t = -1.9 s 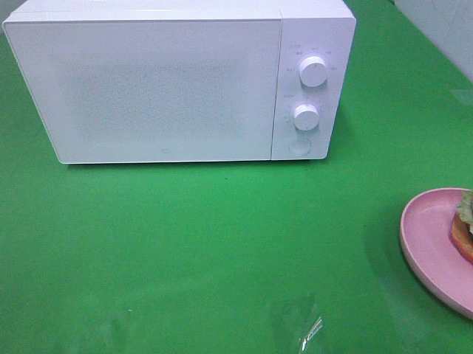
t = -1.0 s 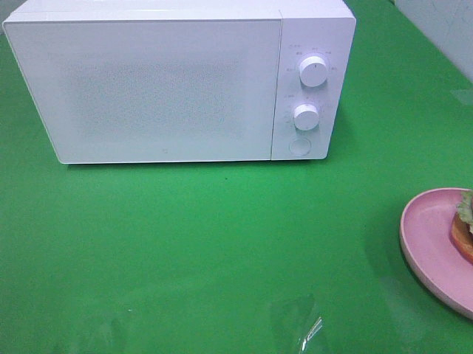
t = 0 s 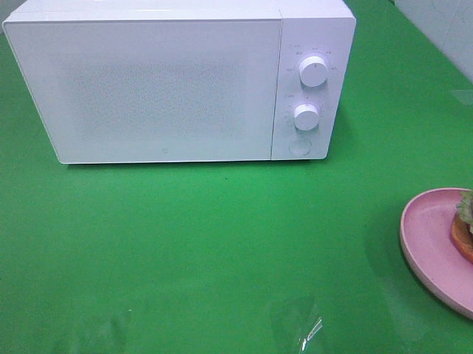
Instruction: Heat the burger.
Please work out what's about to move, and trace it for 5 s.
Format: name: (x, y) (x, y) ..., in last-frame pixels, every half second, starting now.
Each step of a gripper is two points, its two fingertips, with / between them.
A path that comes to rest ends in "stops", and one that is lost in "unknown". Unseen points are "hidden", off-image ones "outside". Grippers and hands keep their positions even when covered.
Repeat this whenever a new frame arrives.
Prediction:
black robot gripper: outside outside (445, 119)/(450, 119) (399, 139)/(404, 139) (370, 158)/(375, 158) (360, 161)/(365, 163) (353, 161)/(356, 166) (344, 178)/(346, 184) (322, 165)/(323, 171) (311, 151)/(312, 156) (304, 147)/(304, 151)

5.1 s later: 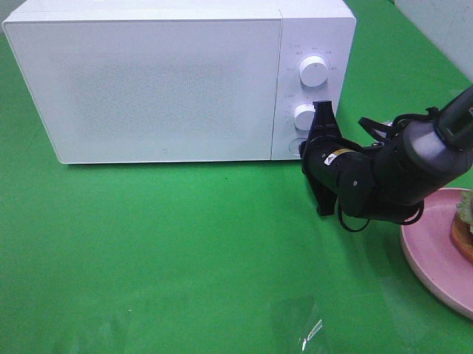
white microwave door: (153, 91) (153, 91) (153, 91) (153, 91) (129, 126) (101, 153) (86, 164) stops
black robot gripper: (302, 146)/(303, 150) (300, 148)/(301, 152) (297, 143)/(298, 148) (296, 143)/(296, 148) (295, 143)/(296, 148) (296, 143)/(297, 147) (297, 139)/(298, 144) (294, 143)/(296, 148) (298, 152)/(300, 158) (342, 158)/(338, 171) (386, 164)/(376, 184)

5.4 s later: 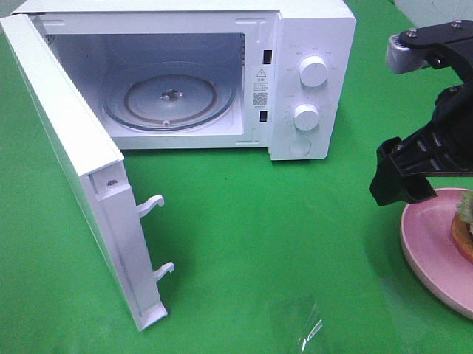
black robot gripper: (421, 168)/(406, 194) (427, 188)/(409, 216) (432, 209)/(411, 239) (435, 227)/(411, 258) (430, 236)/(401, 267) (426, 245)/(391, 276) (423, 254)/(396, 279) (424, 261)/(414, 274) (435, 264)/(427, 275) (446, 267)/(440, 278) (456, 272)/(452, 282)

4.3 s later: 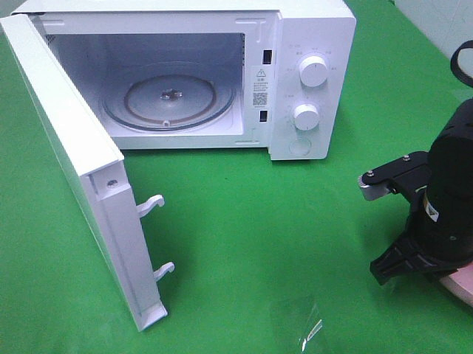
pink plate: (472, 252) (472, 248) (472, 244) (472, 240) (472, 235) (462, 227) (445, 216) (415, 212) (378, 212) (346, 210) (315, 193)
burger with lettuce: hidden hidden hidden hidden (472, 199) (461, 192) (440, 179) (405, 171) (359, 165) (323, 162) (290, 150)
black robot gripper: (442, 265)/(435, 277) (452, 270)/(447, 281) (463, 274)/(460, 285) (472, 279)/(472, 289) (472, 277)/(472, 287) (469, 271)/(467, 281) (461, 263)/(459, 273) (443, 258)/(442, 268) (419, 255)/(419, 266) (396, 252)/(397, 262) (374, 235)/(375, 245)

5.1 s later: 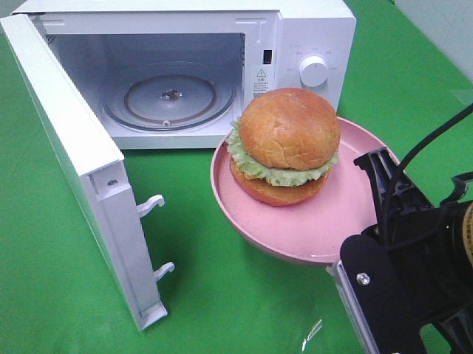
pink plate: (309, 189) (315, 192) (318, 197) (301, 199) (263, 185) (228, 169) (200, 152) (181, 140) (174, 128) (172, 117) (177, 108)
burger with lettuce: (284, 147) (288, 154) (289, 162) (274, 165) (238, 154) (206, 139) (180, 122) (162, 110) (157, 100) (157, 89) (164, 79)
black robot gripper: (370, 230)/(371, 240) (377, 235)/(375, 246) (382, 238)/(377, 250) (369, 234)/(364, 247) (328, 210)/(328, 220) (286, 188)/(286, 197) (248, 166)/(248, 175) (220, 153)/(220, 161) (206, 144)/(206, 152) (196, 133)/(196, 141) (193, 123)/(193, 131)

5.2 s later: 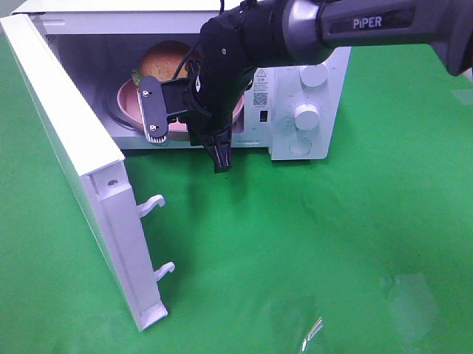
black robot gripper: (194, 120)/(194, 128) (190, 114)/(190, 122) (187, 106)/(187, 119) (186, 97)/(187, 128) (194, 99)/(196, 138) (214, 112)/(216, 158) (243, 129)/(239, 173) (272, 146)/(262, 189) (337, 190)/(324, 233) (402, 207)/(382, 249) outside

